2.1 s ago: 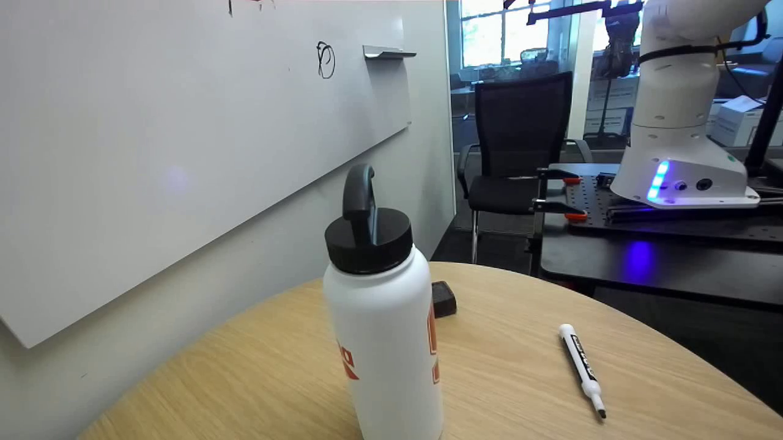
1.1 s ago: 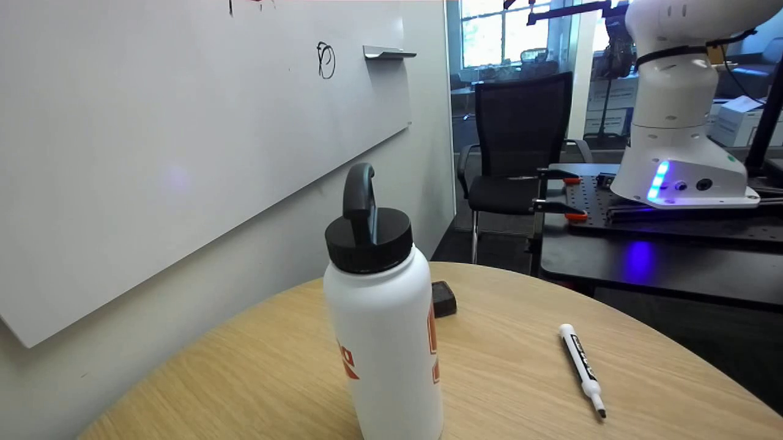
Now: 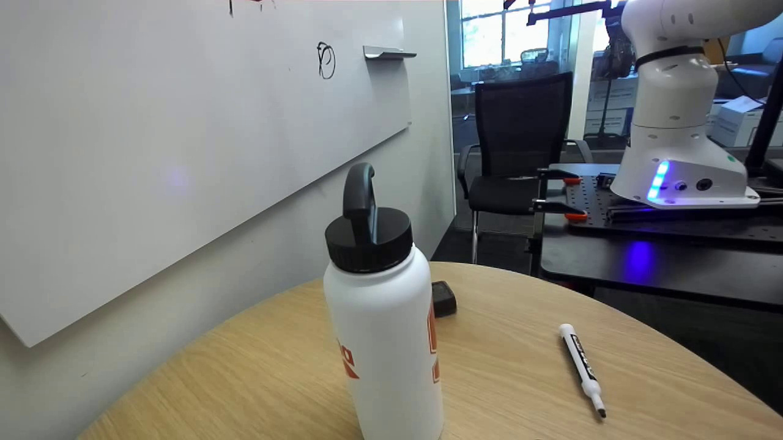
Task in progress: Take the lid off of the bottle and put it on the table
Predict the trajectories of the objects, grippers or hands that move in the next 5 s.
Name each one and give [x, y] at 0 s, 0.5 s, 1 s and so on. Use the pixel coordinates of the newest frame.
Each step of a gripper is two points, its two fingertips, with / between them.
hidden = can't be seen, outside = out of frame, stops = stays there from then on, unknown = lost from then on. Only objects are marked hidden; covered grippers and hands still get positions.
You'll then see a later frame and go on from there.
black lid with loop handle: [368, 222] [368, 222] [368, 222] [368, 222] [368, 222] [368, 222] [368, 222] [366, 220] [363, 218] [360, 215] [374, 207]
gripper: outside outside outside [381, 13]/[472, 35] [366, 48]/[462, 73] [365, 60]/[461, 83] [347, 107]/[459, 126] [300, 138]/[421, 159] [290, 171]/[383, 184] [320, 187]/[346, 190] [334, 182]/[360, 184]

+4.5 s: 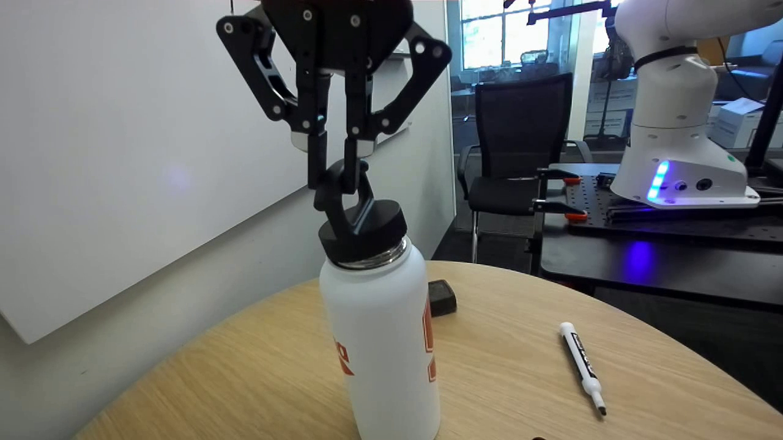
black lid with loop handle: [360, 215] [375, 206] [378, 194] [330, 137] [280, 111] [247, 188] [236, 219] [250, 243] [273, 277] [296, 311] [303, 323]
white water bottle: [382, 337] [394, 328] stops
gripper: [320, 187]/[346, 190] [336, 181]/[362, 183] [340, 169]/[367, 171] [307, 79]/[337, 86] [232, 69]/[257, 79] [206, 178]/[225, 185] [200, 192]/[219, 198] [213, 235]/[228, 239] [235, 280]/[250, 281] [283, 308]/[297, 308] [258, 300]/[308, 300]

